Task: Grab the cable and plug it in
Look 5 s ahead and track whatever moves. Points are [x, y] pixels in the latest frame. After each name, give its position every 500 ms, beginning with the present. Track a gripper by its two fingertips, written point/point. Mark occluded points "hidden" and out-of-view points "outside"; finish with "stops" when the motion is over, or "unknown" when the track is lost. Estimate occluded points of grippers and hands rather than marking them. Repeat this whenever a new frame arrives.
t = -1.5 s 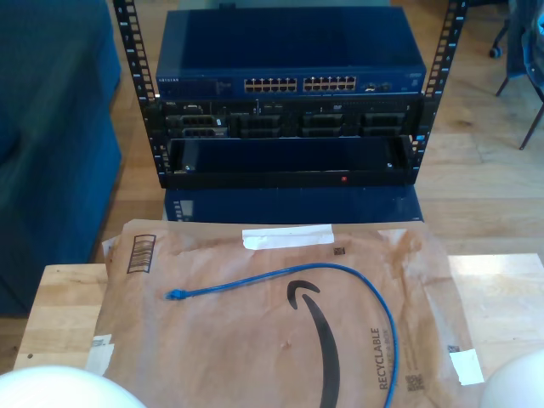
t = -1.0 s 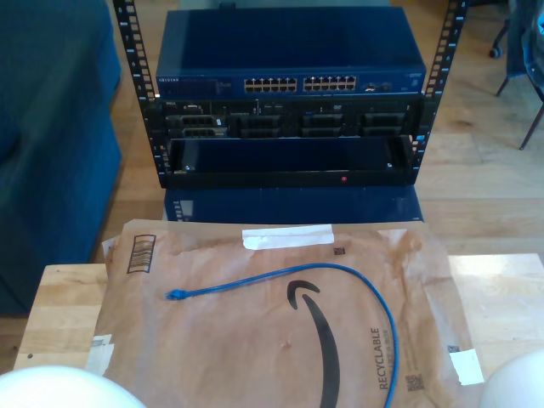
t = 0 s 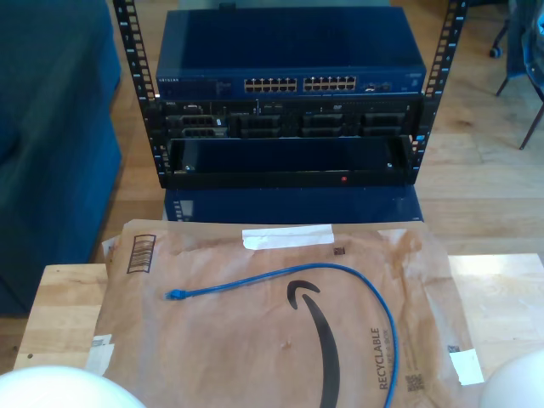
robot's left gripper: outside outside outside outside outside outside outside outside [31, 346]/[40, 297] [53, 337]/[59, 292] [57, 339]/[62, 295]
robot's right gripper: outside outside outside outside outside outside outside [403, 196]/[419, 247] [250, 239]/[265, 286] [182, 259]/[188, 302] [192, 275]/[195, 309]

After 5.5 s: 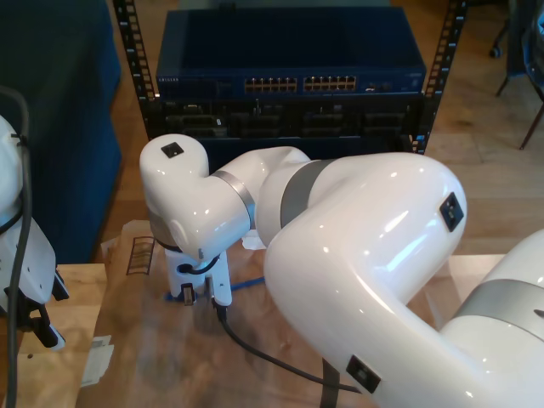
blue ethernet cable: [333, 268] [421, 259] [502, 251] [484, 247] [477, 249] [469, 252] [467, 248] [465, 244] [461, 244] [457, 243] [457, 246]
robot's left gripper: [57, 339]/[62, 295] [148, 268]/[148, 224] [252, 228]/[255, 183] [311, 190]/[318, 140] [323, 184]/[335, 133] [331, 165]/[345, 114] [325, 168]/[340, 118] [327, 165]/[340, 120] [330, 146]/[335, 125] [332, 149]/[336, 133] [335, 140]/[338, 128]
robot's right gripper: [192, 292]/[192, 296] [276, 231]/[276, 235] [375, 169]/[374, 174] [370, 158]/[369, 162] [367, 182]/[366, 187] [368, 164]/[367, 168] [375, 148]/[373, 153] [372, 153]/[371, 157] [371, 154]/[370, 158] [367, 154]/[366, 158] [364, 154]/[362, 158]

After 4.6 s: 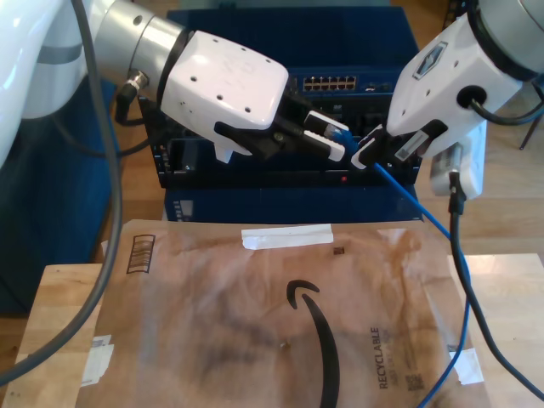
blue ethernet cable: [456, 243] [458, 247] [459, 250] [458, 252] [457, 253] [446, 254] [440, 252] [444, 246] [443, 239] [437, 232] [425, 229]
robot's left gripper: [332, 148]/[335, 134] [334, 140]/[336, 129] [327, 147]/[329, 137] [325, 152]/[327, 143] [326, 152]/[327, 146] [327, 156]/[329, 150] [319, 151]/[321, 147] [311, 120]/[313, 118] [301, 116]/[305, 115] [284, 107]/[289, 106] [273, 98]/[279, 98]
robot's right gripper: [363, 153]/[362, 157] [364, 155]/[363, 159] [364, 162]/[363, 166] [363, 165]/[362, 169] [362, 165]/[361, 169] [374, 136]/[366, 186] [381, 113]/[375, 177] [390, 36]/[381, 123] [376, 28]/[369, 127] [341, 29]/[338, 130] [327, 39]/[319, 140]

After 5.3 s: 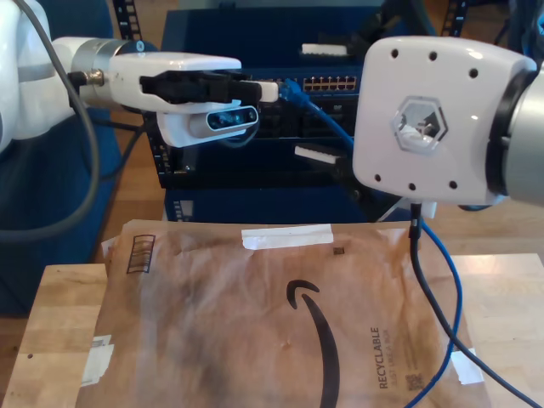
blue ethernet cable: [427, 229] [420, 233] [417, 235] [419, 232] [440, 221] [458, 214] [462, 212] [509, 229] [532, 255] [525, 279] [517, 304]
robot's left gripper: [271, 95]/[277, 94] [268, 95]/[275, 95] [268, 94]/[274, 94] [267, 95]/[273, 95] [267, 97]/[274, 96] [246, 99]/[285, 99] [216, 63]/[258, 59] [120, 182]/[140, 170] outside outside outside
robot's right gripper: [316, 53]/[309, 147] [313, 67]/[308, 129] [307, 75]/[303, 122] [300, 78]/[296, 118] [298, 84]/[296, 106] [294, 91]/[293, 103] [308, 84]/[307, 96] [380, 125]/[379, 135] [412, 201]/[412, 209] [433, 223]/[433, 229] [406, 279]/[407, 286]

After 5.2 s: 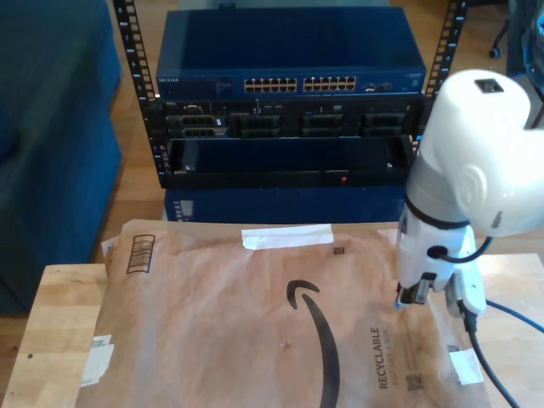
blue ethernet cable: [514, 314] [509, 313] [504, 300] [501, 269] [502, 248] [512, 260] [488, 252] [464, 231] [453, 216] [461, 213] [457, 220]
robot's right gripper: [407, 291]/[408, 298] [401, 290]/[401, 297] [397, 275]/[397, 282] [369, 163]/[369, 170] [366, 133]/[366, 140] [372, 150]/[373, 157] [355, 118]/[355, 125] [349, 85]/[348, 92] [356, 47]/[354, 53] [389, 70]/[387, 75] [390, 89]/[389, 94]

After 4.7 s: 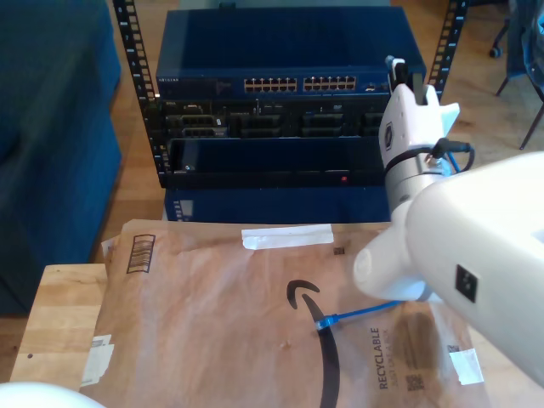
blue ethernet cable: [468, 212] [450, 225] [434, 224] [424, 222] [423, 220] [422, 219] [422, 218] [422, 218] [418, 219] stops
robot's right gripper: [397, 70]/[396, 76] [381, 101]/[380, 106] [359, 96]/[358, 101] [352, 92]/[351, 96] [351, 90]/[350, 95] [351, 90]/[350, 94] [354, 93]/[353, 97] [353, 86]/[352, 90] [345, 81]/[344, 86] [347, 89]/[346, 95] [369, 87]/[364, 113]

